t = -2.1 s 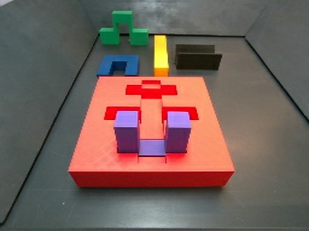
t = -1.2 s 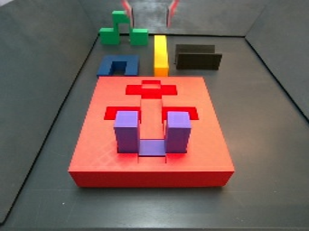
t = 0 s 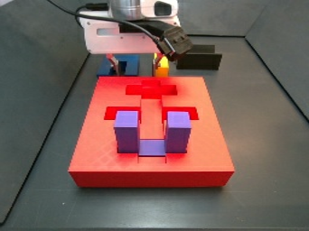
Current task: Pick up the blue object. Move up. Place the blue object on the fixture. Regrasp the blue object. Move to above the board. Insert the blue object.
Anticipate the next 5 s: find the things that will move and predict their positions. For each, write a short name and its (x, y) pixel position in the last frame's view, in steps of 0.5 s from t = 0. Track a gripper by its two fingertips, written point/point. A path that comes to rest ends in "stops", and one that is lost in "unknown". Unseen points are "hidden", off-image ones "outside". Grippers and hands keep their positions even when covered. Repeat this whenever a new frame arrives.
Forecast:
blue U-shaped block: (119, 67) (119, 67) (119, 67) (119, 67) (118, 67) (117, 67) (117, 66) (119, 61) (119, 48) (132, 36) (154, 14)
gripper: (153, 76)/(120, 77) (151, 78)/(119, 78) (148, 79)/(117, 79) (148, 78)/(116, 78) (139, 78)/(125, 78) (137, 80)/(123, 79) (138, 79)/(123, 78) (140, 76)/(126, 76) (140, 58)/(125, 58) (155, 42)/(139, 42) (180, 14)/(162, 15)

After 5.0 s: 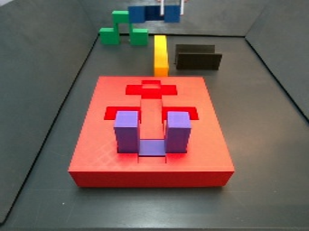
blue U-shaped block: (154, 14) (166, 14) (177, 15) (187, 17) (190, 25) (193, 34) (195, 38) (197, 40) (199, 45) (200, 47) (199, 48)
gripper: (180, 14)/(162, 15) (196, 7)/(178, 9) (205, 9)/(187, 10) (212, 13)/(195, 13) (212, 25)/(196, 25) (215, 33)/(200, 33) (217, 35)/(203, 35) (219, 38)/(204, 38) (223, 41)/(208, 41) (222, 44)/(207, 44) (234, 42)/(202, 42)

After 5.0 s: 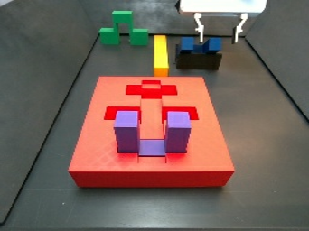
gripper: (234, 42)/(202, 42) (239, 29)/(206, 29) (244, 23)/(209, 27) (250, 23)/(215, 25) (248, 24)/(213, 24) (247, 22)/(213, 22) (238, 32)/(206, 31) (234, 39)/(203, 38) (231, 44)/(203, 43) (229, 49)/(200, 47) (229, 50)/(200, 48)

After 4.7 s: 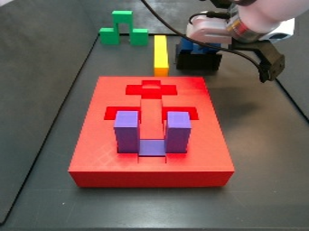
blue U-shaped block: (199, 48) (199, 48) (200, 47) (201, 46) (203, 47) (205, 41) hidden hidden hidden hidden hidden
gripper: (229, 49)/(200, 47) (229, 50)/(200, 48) (224, 49)/(206, 49) (220, 48)/(207, 47) (223, 48)/(210, 47) (221, 48)/(208, 48) (233, 5)/(218, 5) outside outside outside outside

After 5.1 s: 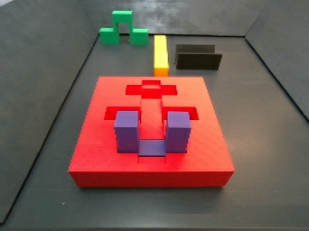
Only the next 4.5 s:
blue U-shaped block: hidden (138, 1) (155, 20) (165, 35) (164, 46) (163, 59) (158, 65) (153, 67) (150, 71) (150, 79)
gripper: outside outside (199, 16)/(174, 16) (198, 23)/(175, 23) (195, 39)/(173, 39) (193, 52)/(172, 53) (188, 58)/(168, 59) (181, 59)/(161, 60) (179, 64)/(159, 64) (178, 77)/(159, 77)

